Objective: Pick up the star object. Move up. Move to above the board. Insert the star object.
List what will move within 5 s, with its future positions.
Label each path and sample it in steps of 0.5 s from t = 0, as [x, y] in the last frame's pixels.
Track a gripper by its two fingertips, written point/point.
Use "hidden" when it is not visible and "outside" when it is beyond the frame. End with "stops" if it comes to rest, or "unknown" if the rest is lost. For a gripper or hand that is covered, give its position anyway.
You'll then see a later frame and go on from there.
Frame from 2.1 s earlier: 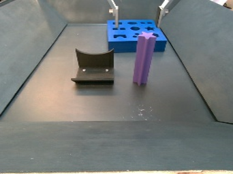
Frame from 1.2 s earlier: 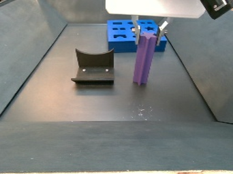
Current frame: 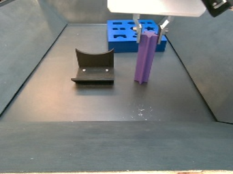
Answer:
purple star peg: [145, 57] [148, 47] [148, 32] [147, 15] hidden hidden hidden hidden hidden hidden hidden
gripper: [141, 42]/[155, 42] [144, 28]/[159, 30] [142, 10]/[160, 11] outside outside outside outside outside outside outside outside

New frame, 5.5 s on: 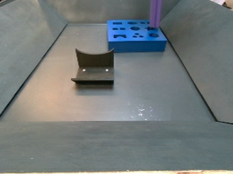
purple star peg: [156, 8] [153, 7] [150, 9] [150, 9] [152, 9] [152, 9] [151, 9] [151, 9] [152, 9] [151, 10] [149, 9]

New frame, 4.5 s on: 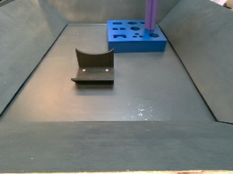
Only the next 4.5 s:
gripper: outside outside outside/[152, 0] [144, 0]/[154, 1] [144, 1]/[153, 1] [144, 0]/[153, 1] outside/[157, 1] outside/[160, 0] outside [150, 2]/[158, 4]

